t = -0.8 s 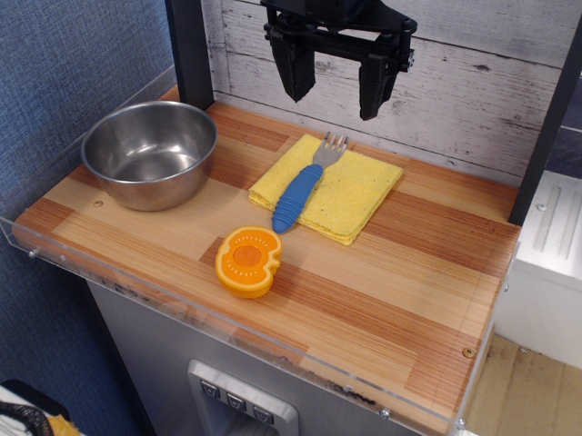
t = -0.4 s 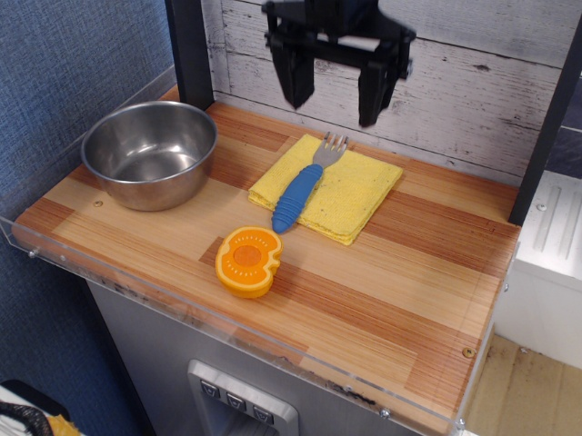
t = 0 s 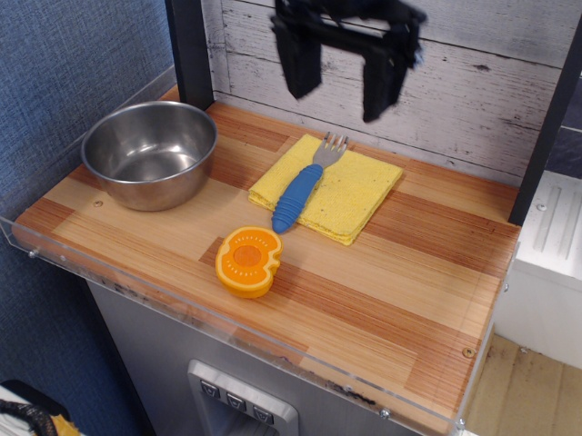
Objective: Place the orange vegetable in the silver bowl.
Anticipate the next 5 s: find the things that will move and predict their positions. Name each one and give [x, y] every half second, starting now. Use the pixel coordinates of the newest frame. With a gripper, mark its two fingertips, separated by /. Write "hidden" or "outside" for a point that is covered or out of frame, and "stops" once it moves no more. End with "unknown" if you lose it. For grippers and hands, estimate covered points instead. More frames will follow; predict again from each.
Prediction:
orange toy vegetable half: [248, 262] [248, 262] [248, 262] [248, 262] [248, 262] [248, 262] [248, 262] [249, 262] [250, 262] [217, 200] [161, 96]
black robot gripper: [299, 98]/[368, 122] [244, 168]/[315, 193] [188, 238]/[261, 265] [191, 246]/[262, 269] [193, 254]/[263, 274] [196, 262]/[264, 278] [201, 273]/[268, 289] [207, 283]/[273, 300] [210, 283]/[272, 299] [179, 224]/[241, 236] [125, 124]/[189, 132]

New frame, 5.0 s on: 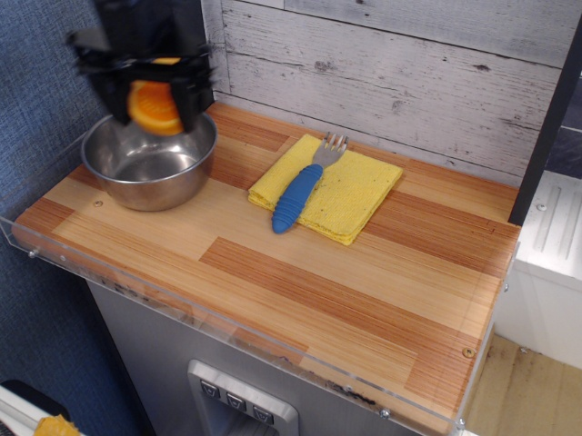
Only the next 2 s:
orange toy vegetable half: [161, 96] [149, 130] [153, 163] [154, 167] [155, 170]
black robot gripper: [125, 124]/[189, 132] [114, 156]/[172, 161] [116, 167]/[174, 170] [126, 127]/[188, 132] [132, 103]/[197, 109]

